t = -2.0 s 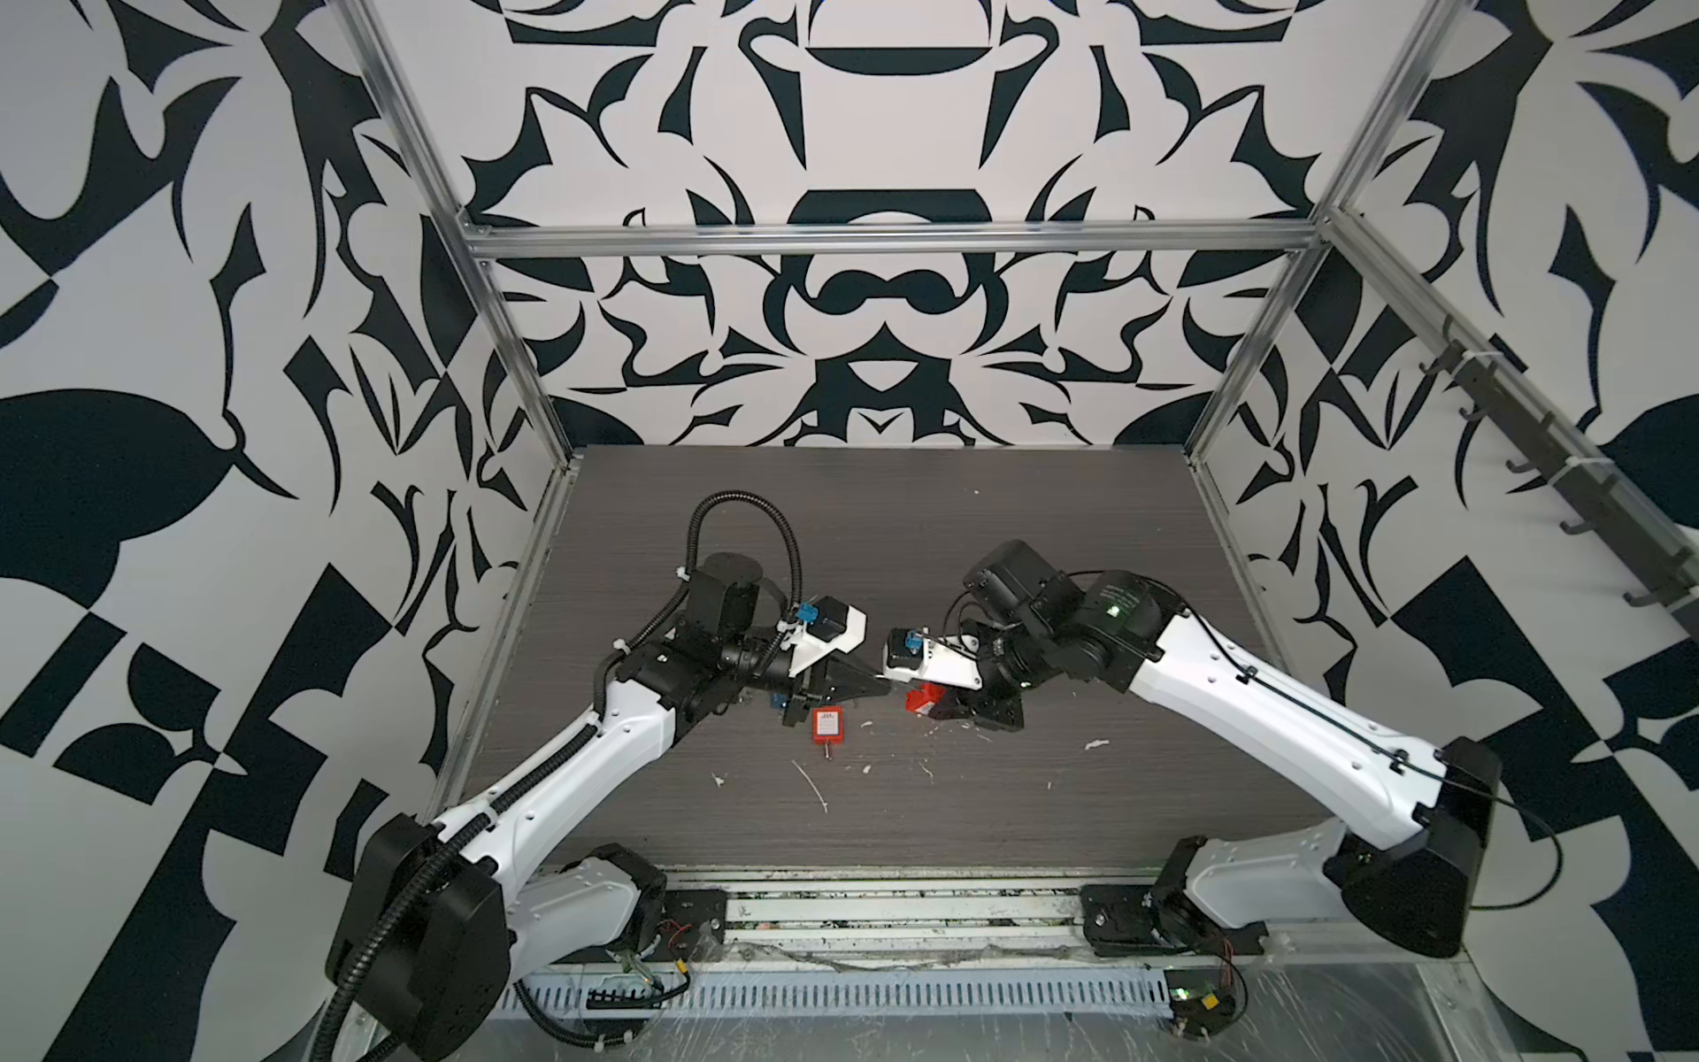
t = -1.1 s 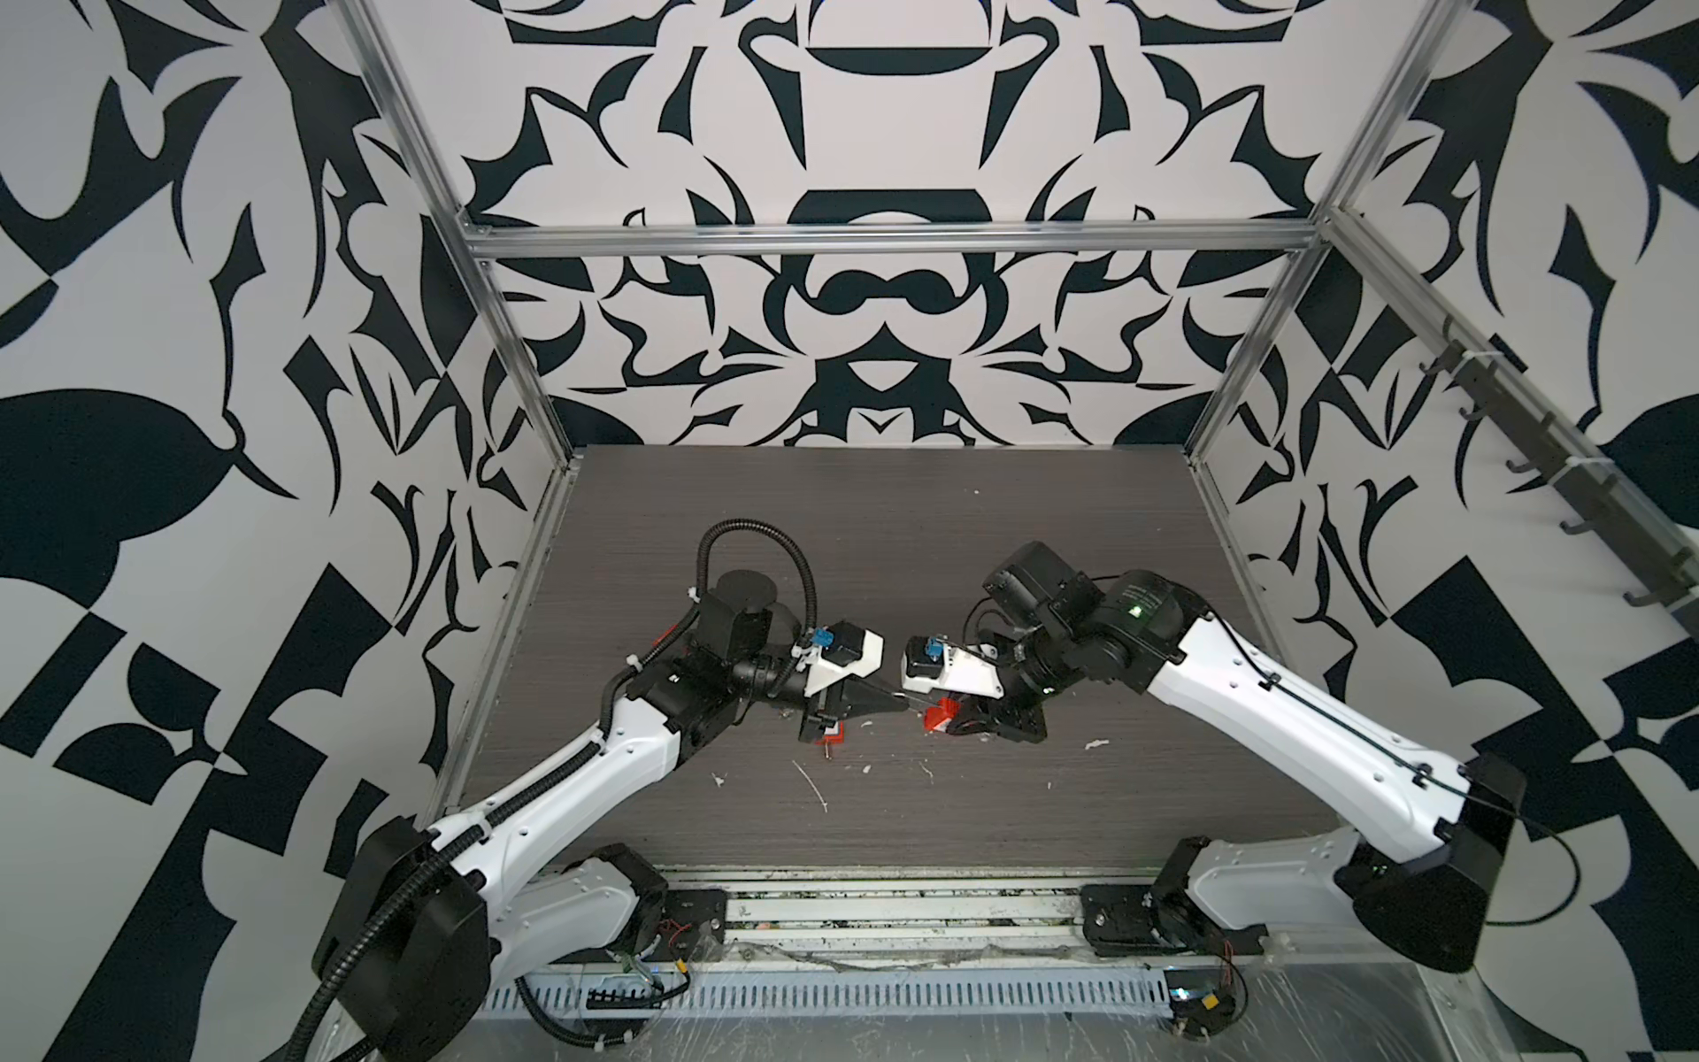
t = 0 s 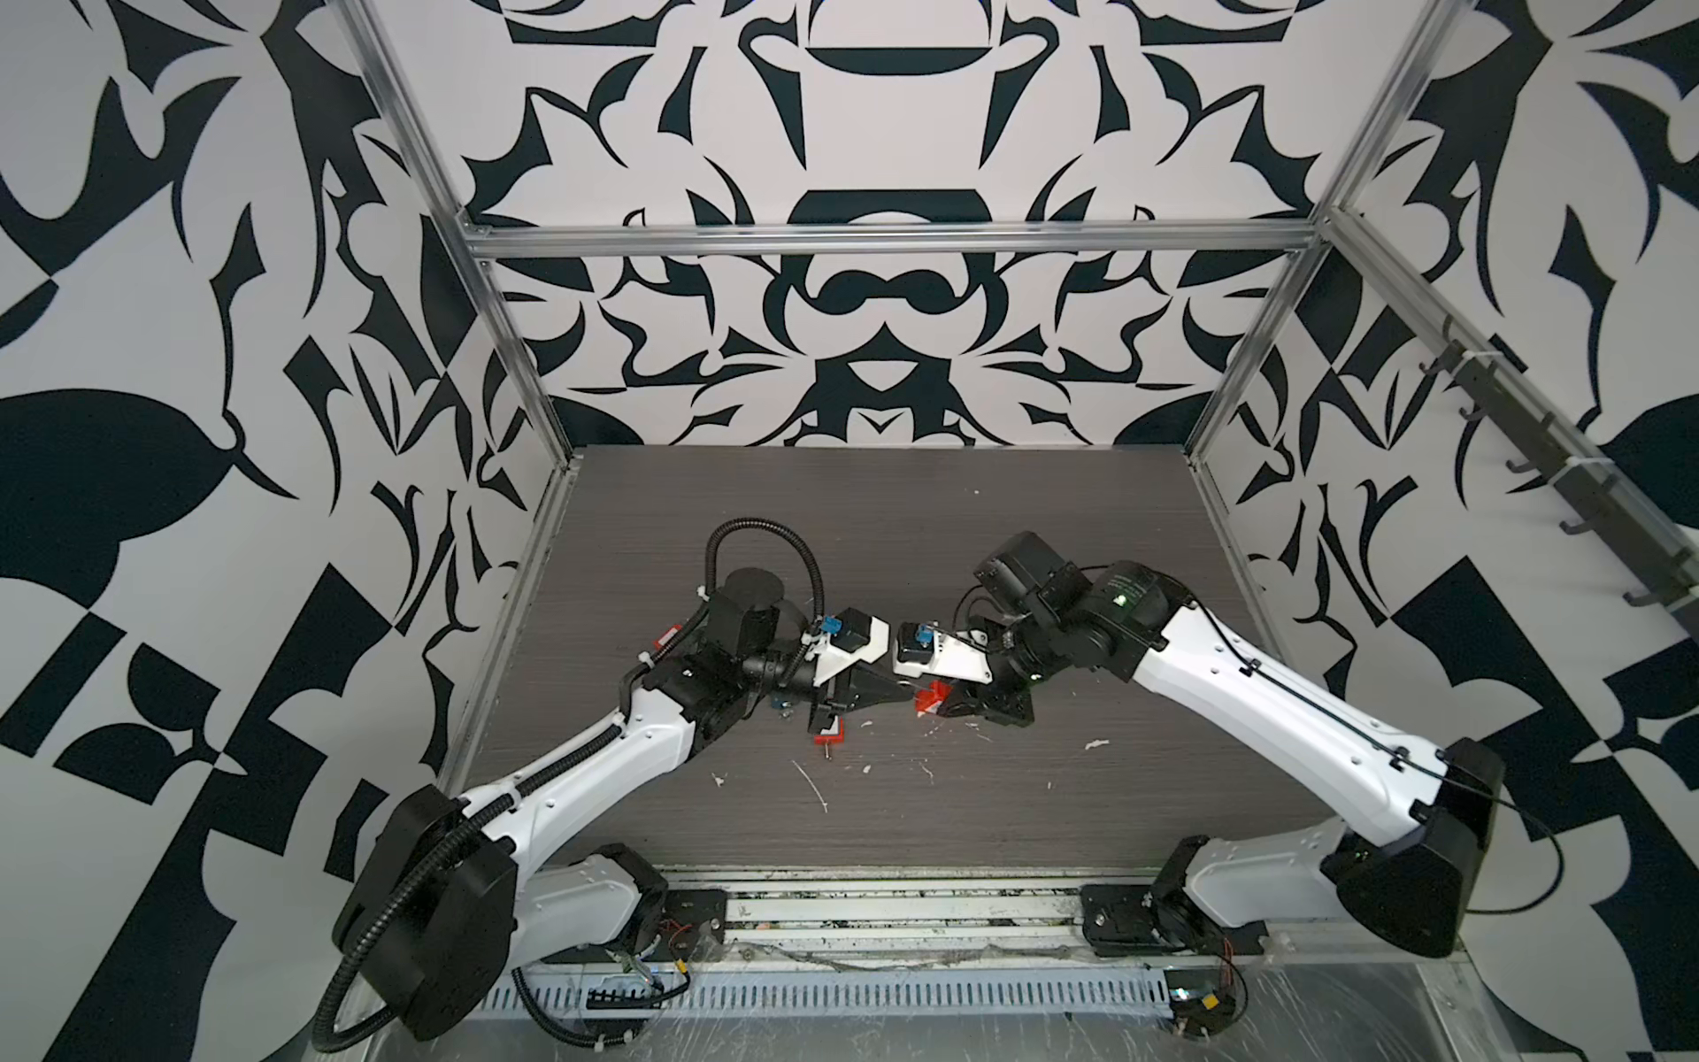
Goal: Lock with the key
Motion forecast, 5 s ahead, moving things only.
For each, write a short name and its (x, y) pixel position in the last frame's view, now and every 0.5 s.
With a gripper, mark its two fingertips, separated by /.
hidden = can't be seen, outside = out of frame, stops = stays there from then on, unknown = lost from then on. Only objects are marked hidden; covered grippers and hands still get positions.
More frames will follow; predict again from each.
robot's right gripper: (937, 712)/(936, 696) (939, 713)/(937, 656) (987, 719)/(990, 668) (965, 722)/(971, 678) (979, 722)/(988, 672) (997, 733)/(1000, 696) (972, 708)/(977, 675) (990, 720)/(996, 681) (988, 710)/(990, 685) (981, 719)/(981, 706) (980, 718)/(980, 714)

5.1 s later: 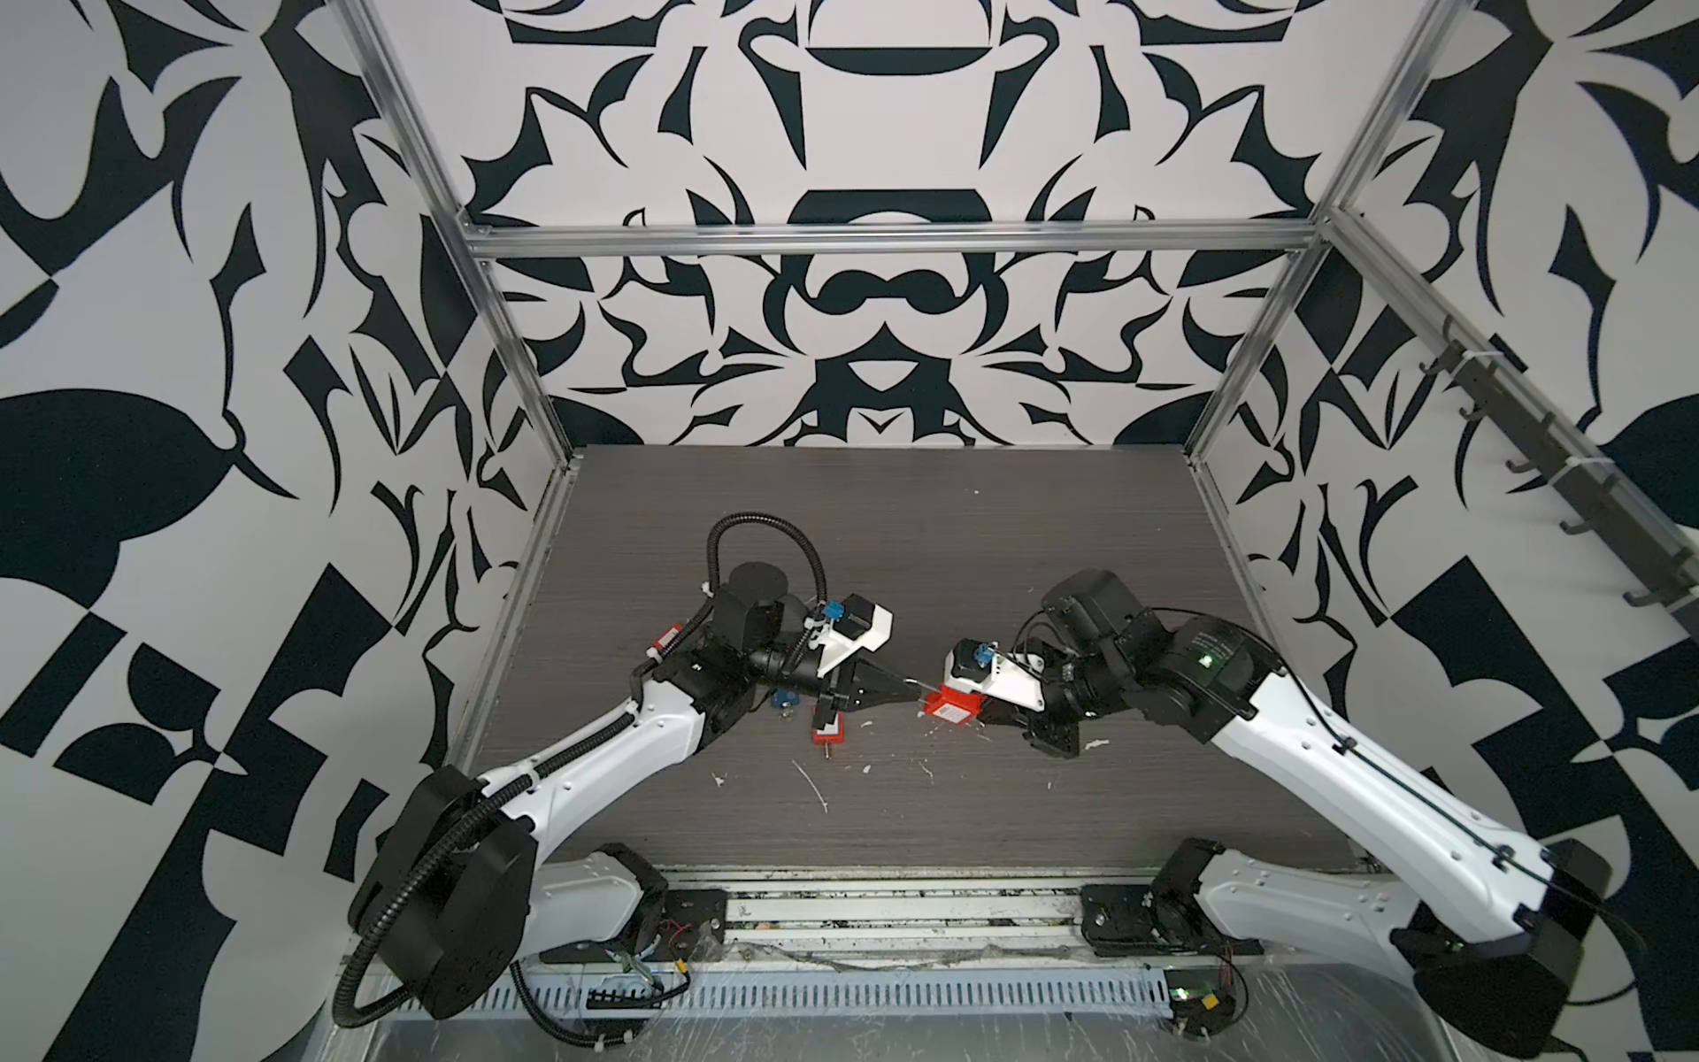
small key: (982, 714) (982, 719) (982, 727) (1015, 721) (1021, 696) (1014, 696) (1006, 704) (993, 712) (977, 705) (961, 698) (958, 690)
robot's left gripper: (918, 690)/(918, 693) (914, 688)/(913, 692) (903, 690)/(903, 693) (903, 658)/(904, 661) (910, 658)/(910, 660) (923, 671)/(924, 673) (932, 673)/(932, 674) (935, 652)/(938, 662) (938, 607)/(945, 632) (861, 581)/(885, 619) (791, 572)/(846, 620)
robot's right gripper: (980, 718)/(980, 715) (982, 716)/(982, 714) (1000, 733)/(1000, 731) (1025, 724)/(1026, 722) (1026, 684)/(1027, 683) (1018, 679)/(1019, 678) (1005, 694)/(1006, 693) (995, 704)/(996, 704) (991, 710)/(992, 710) (965, 686)/(966, 686) (954, 684)/(955, 683)

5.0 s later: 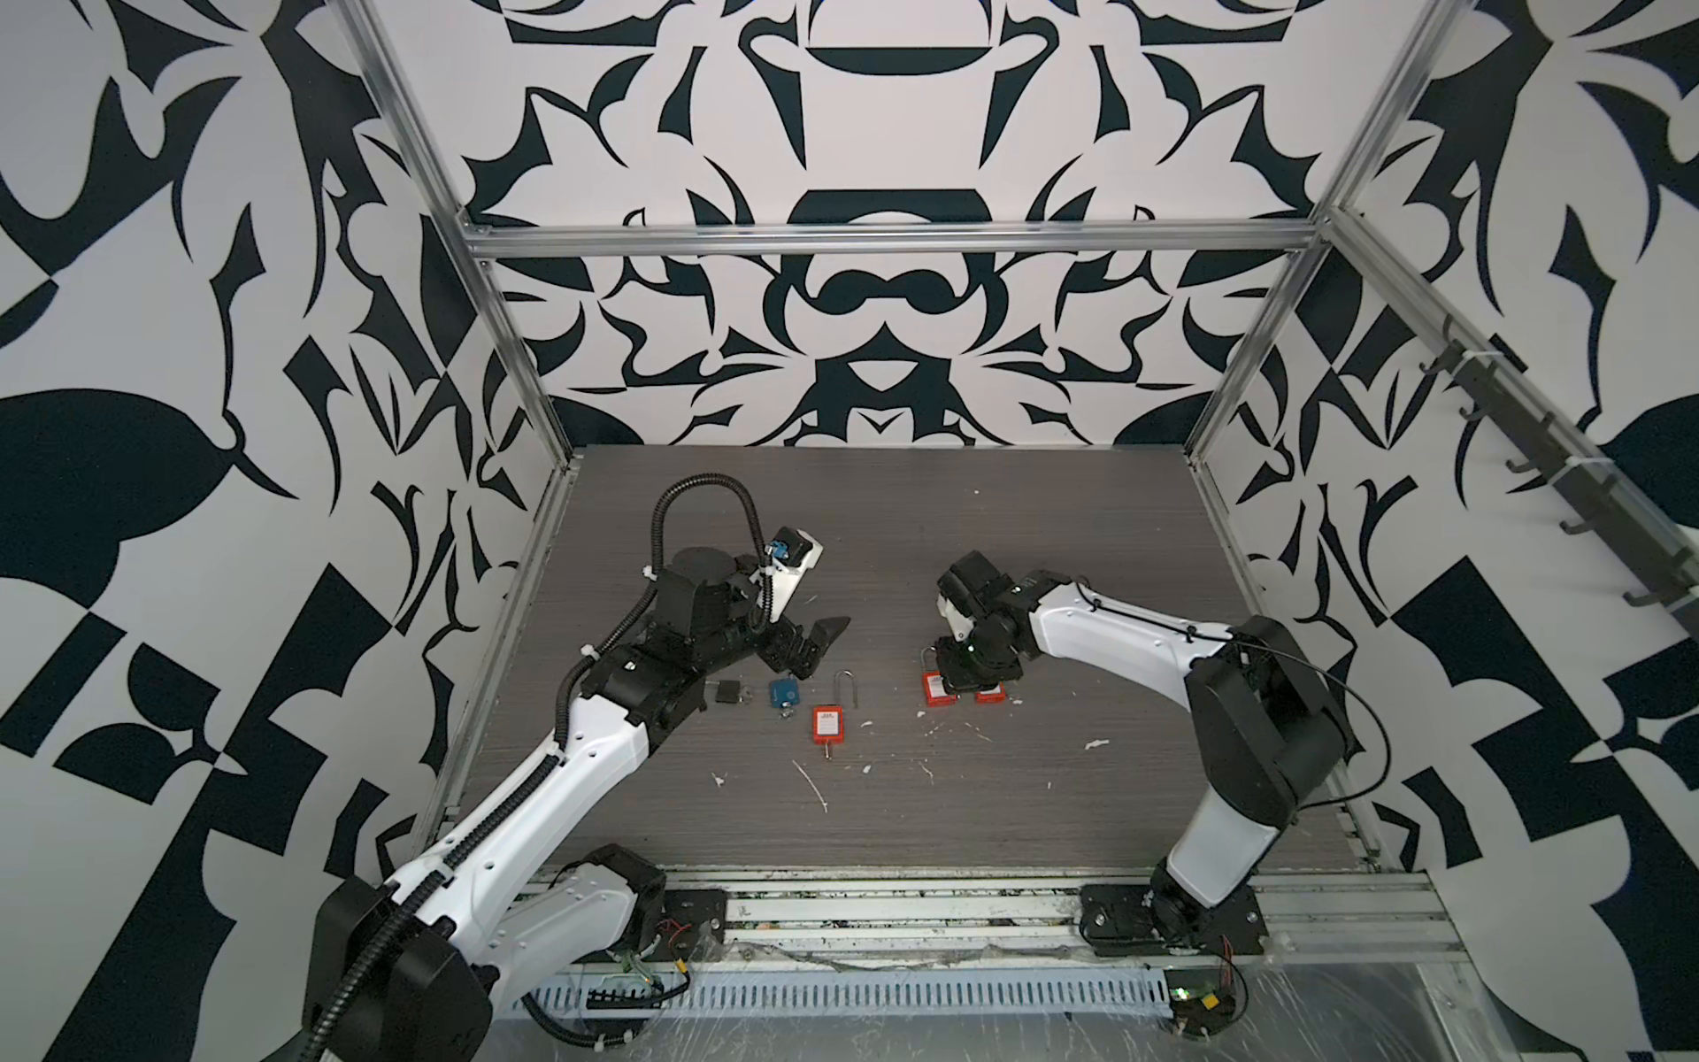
red padlock: (828, 722) (828, 722) (828, 722) (828, 722) (828, 723) (830, 725) (836, 727) (846, 727) (857, 717) (918, 684) (933, 694)
small key: (828, 751) (828, 751) (828, 751) (828, 751) (828, 751) (832, 751) (842, 751) (853, 751) (871, 738) hidden hidden
robot's left gripper: (791, 572)/(846, 620) (786, 580)/(843, 622) (781, 588)/(839, 627) (756, 588)/(818, 614) (703, 587)/(768, 592) (708, 589)/(772, 595) (708, 589)/(772, 596) (709, 589)/(772, 596) (708, 587)/(771, 595) (748, 605)/(792, 622) (840, 653)/(851, 698)
robot's right gripper: (954, 684)/(955, 683) (967, 684)/(968, 684) (955, 677)/(968, 675) (903, 662)/(936, 655) (813, 717)/(854, 708) (810, 724)/(851, 714) (820, 726)/(851, 717) (831, 729)/(858, 720) (843, 719)/(866, 706) (913, 689)/(927, 665) (939, 713)/(940, 682)

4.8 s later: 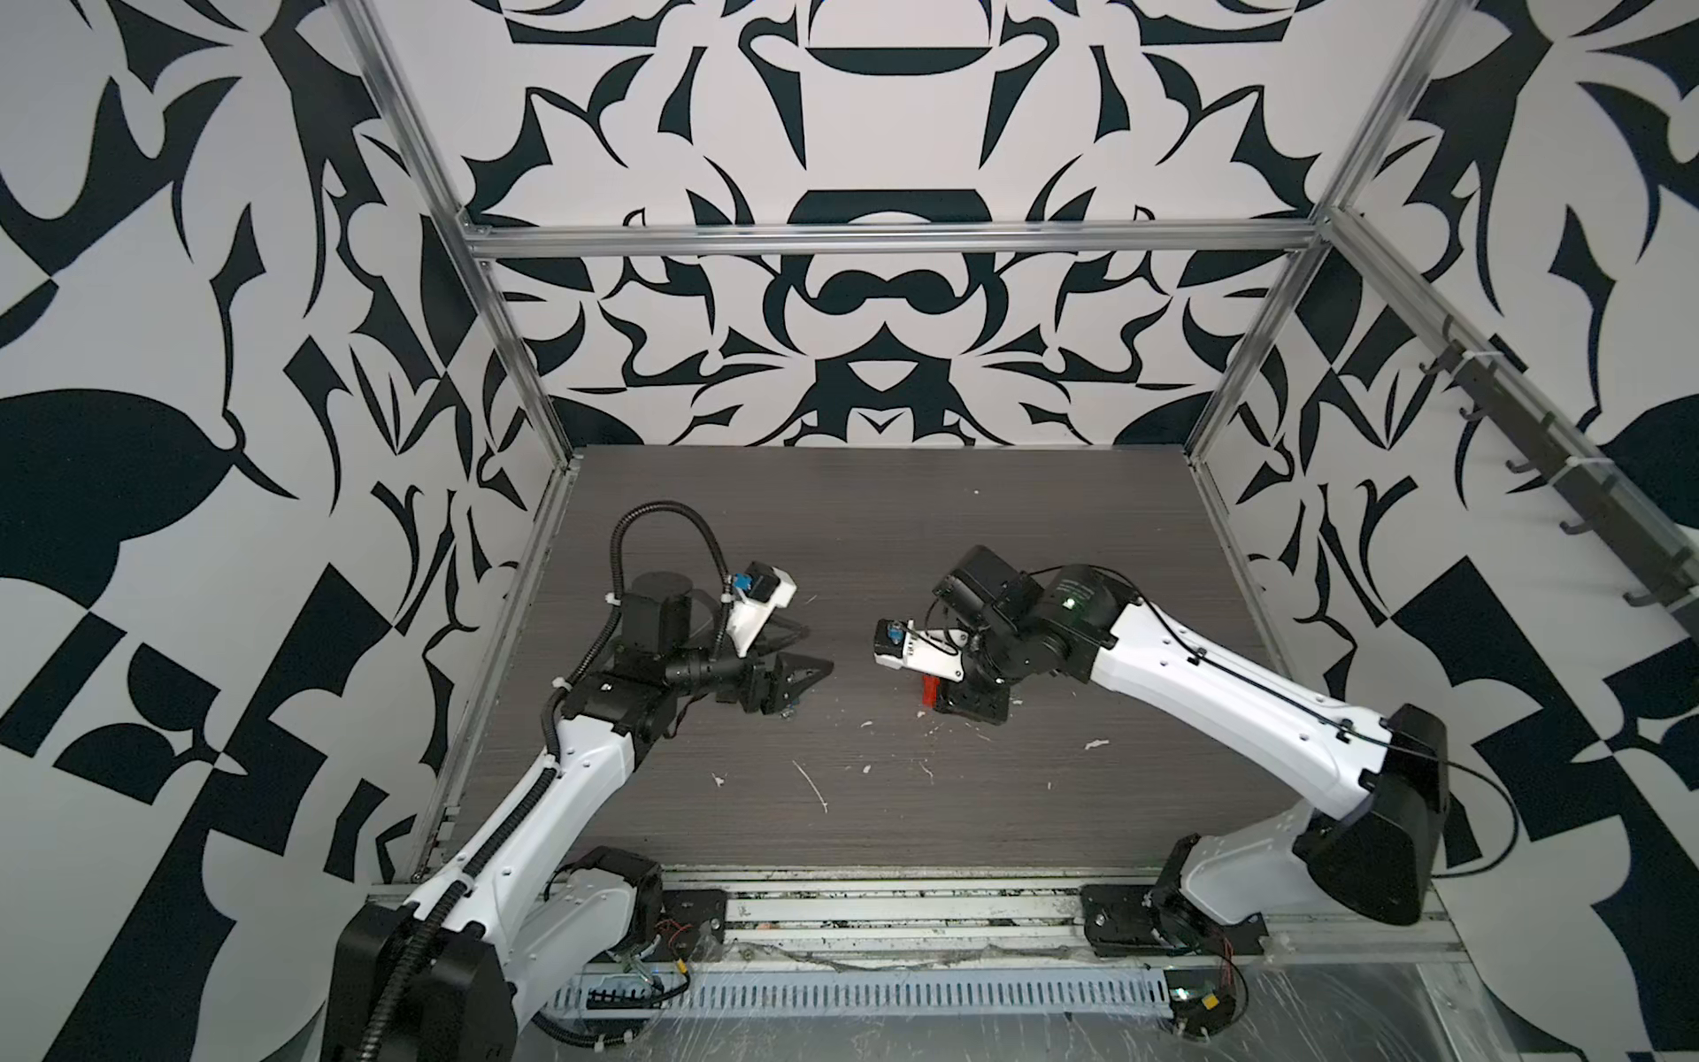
robot's left gripper: (810, 633)/(832, 668) (863, 674)/(867, 710) (880, 680)/(882, 698) (885, 688)/(885, 691) (889, 691)/(889, 694) (890, 694)/(890, 697) (886, 682)/(886, 710) (893, 702)/(893, 719) (897, 709)/(897, 713) (904, 718)/(904, 721) (908, 718)/(908, 722)
robot's right gripper: (939, 706)/(944, 676) (935, 717)/(935, 687) (931, 724)/(930, 693) (929, 736)/(928, 677) (951, 729)/(949, 677) (940, 718)/(939, 702) (952, 737)/(951, 720) stops

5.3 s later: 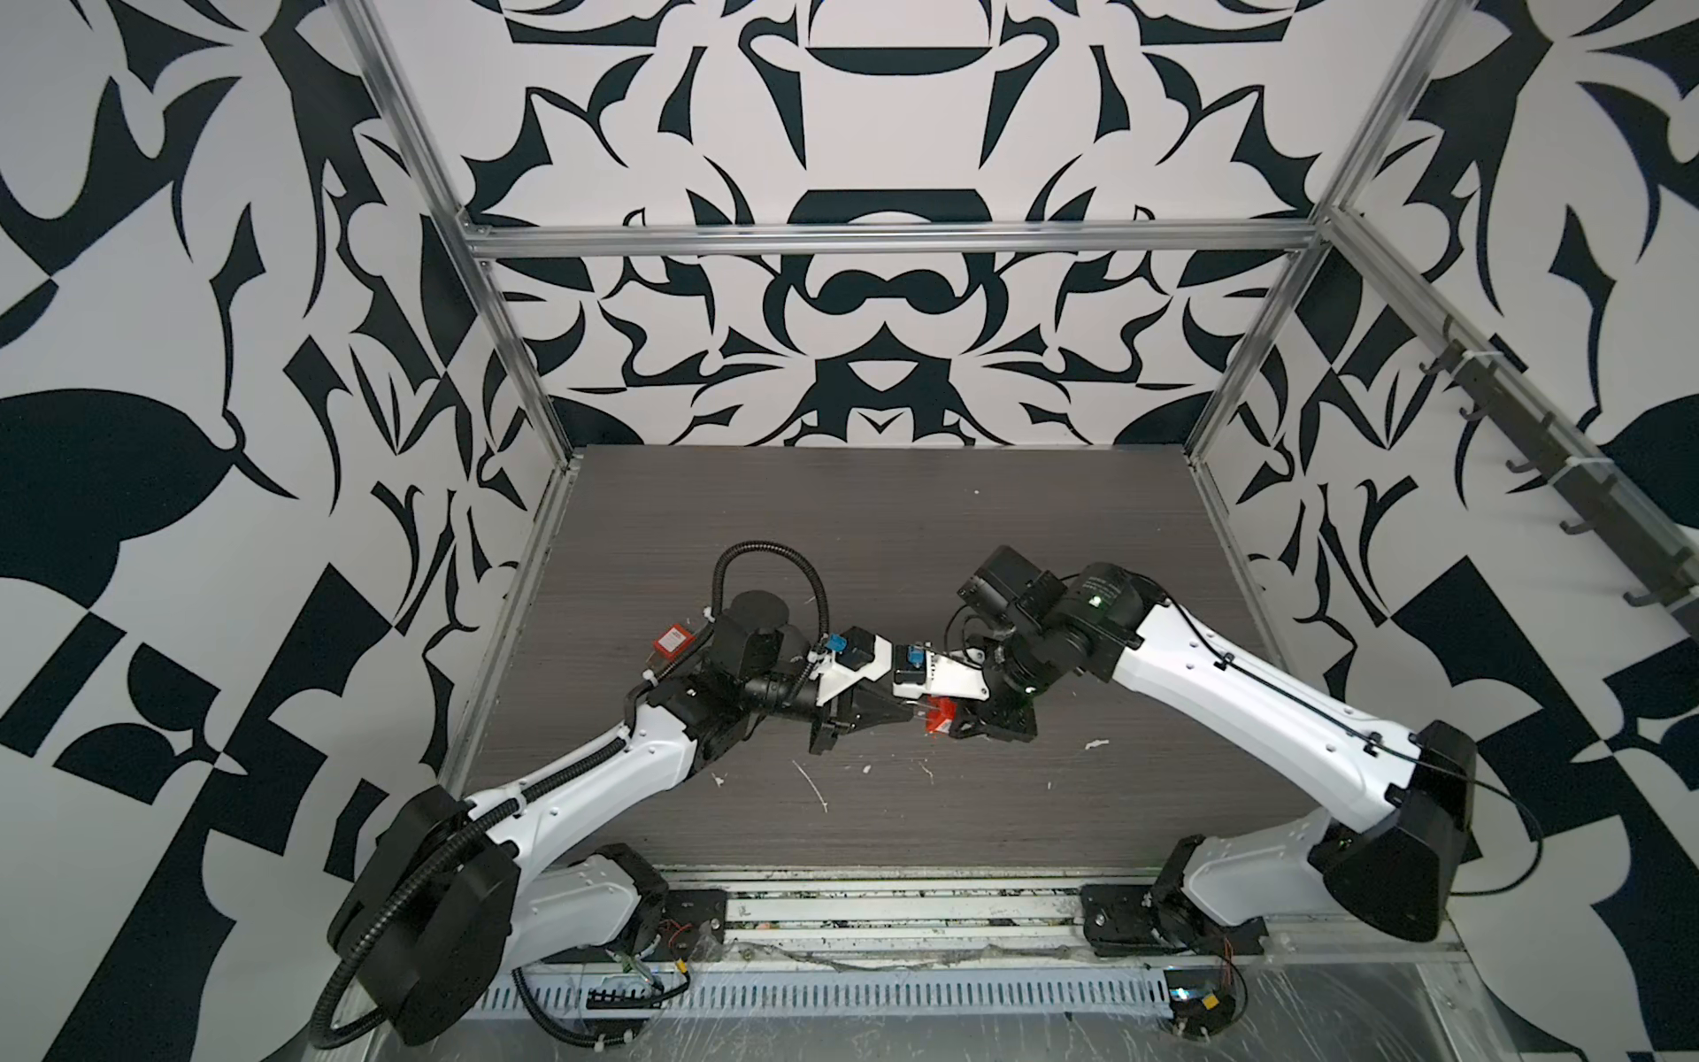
red padlock: (940, 712) (945, 706) (948, 705) (948, 703) (948, 703) (946, 710) (941, 714) (919, 701) (901, 699) (876, 707) (873, 708)
robot's left gripper: (913, 713)/(913, 717) (903, 694)/(903, 697) (903, 696)/(903, 699) (905, 695)/(905, 698) (905, 696)/(905, 699) (903, 704)/(903, 707) (899, 702)/(899, 706) (873, 691)/(873, 695) (868, 672)/(868, 675) (847, 685)/(847, 687) (853, 690)/(853, 693)
robot's right gripper: (950, 734)/(949, 718) (957, 731)/(954, 688) (992, 737)/(991, 697) (971, 716)/(976, 681) (999, 734)/(1001, 704) (978, 727)/(978, 719) (976, 732)/(976, 730) (987, 739)/(987, 737) (1006, 721)/(1006, 719) (997, 695)/(998, 694) (981, 691)/(982, 690)

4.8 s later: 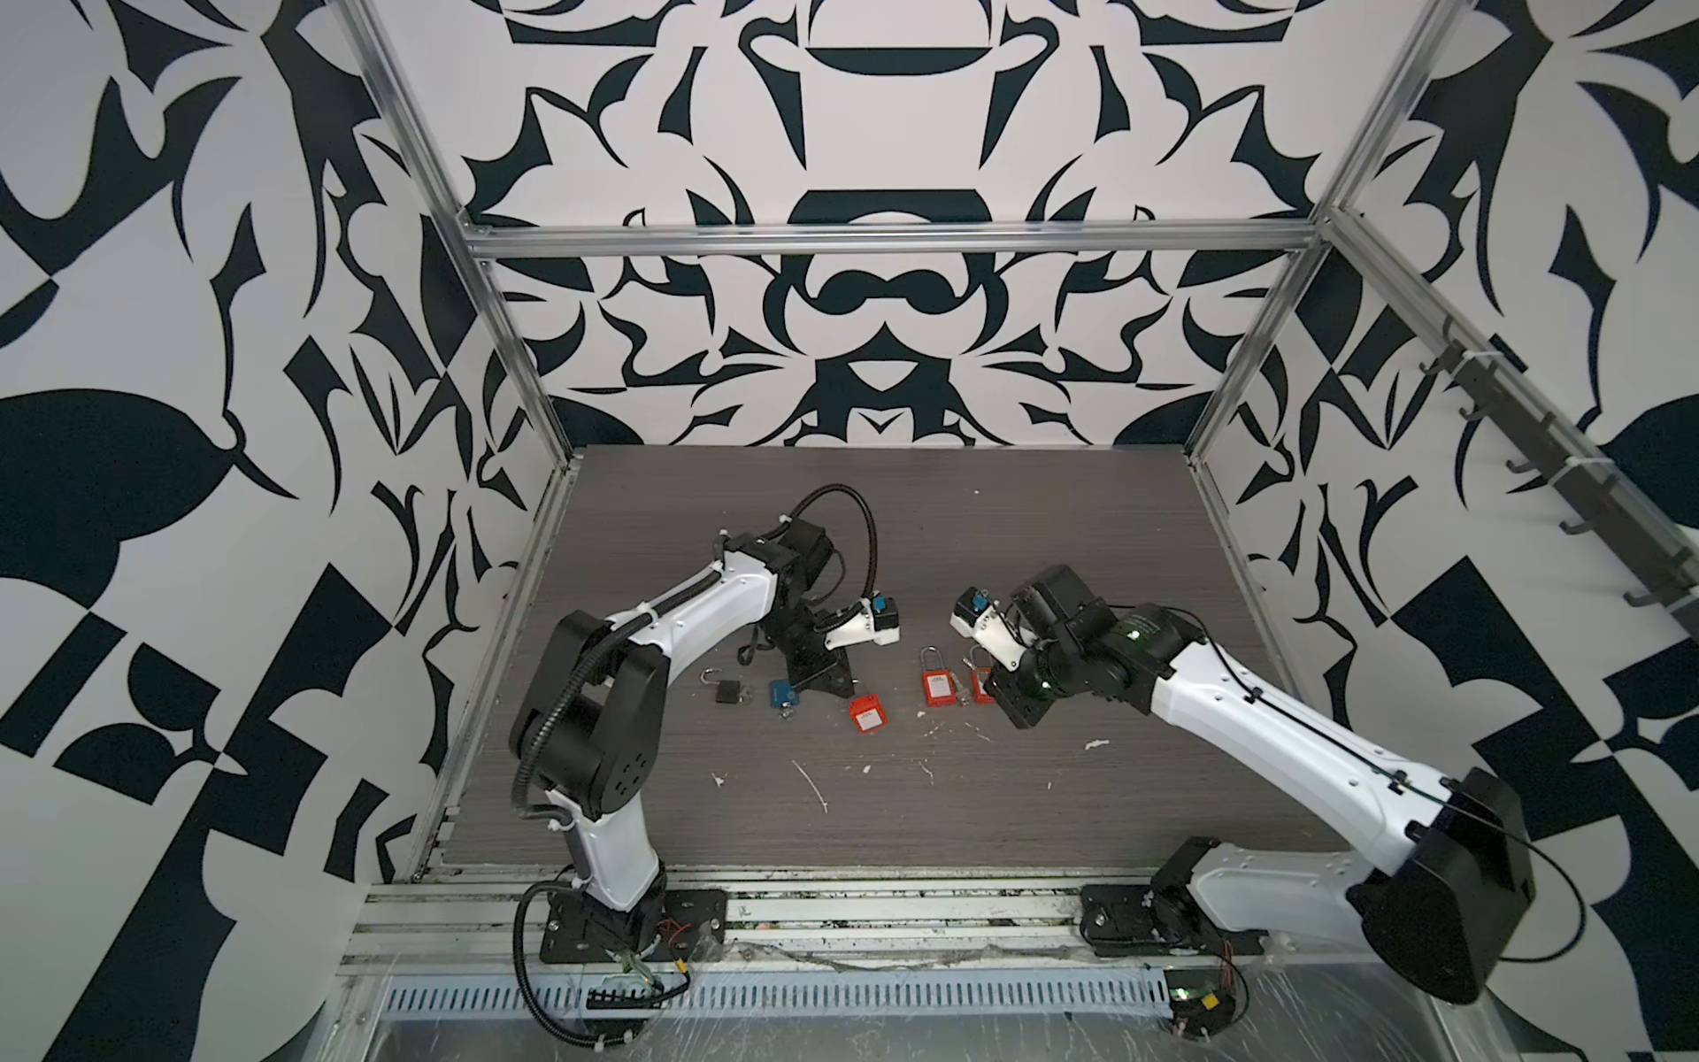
small key: (985, 693) (972, 701) (957, 710) (931, 714) (912, 716) stops
robot's left gripper: (849, 691)/(850, 694) (865, 677)/(865, 680) (873, 669)/(875, 679) (871, 617)/(878, 637) (808, 593)/(828, 615) (774, 587)/(815, 613) (707, 584)/(770, 592) (675, 593)/(728, 577) (692, 595)/(740, 580) (694, 596)/(741, 580) (684, 566)/(734, 553)
robot's right gripper: (988, 689)/(988, 688) (975, 699)/(977, 699) (961, 699)/(962, 699) (940, 714)/(942, 714) (911, 714)/(912, 713) (901, 718)/(921, 711) (839, 670)/(872, 659) (772, 697)/(810, 687) stops

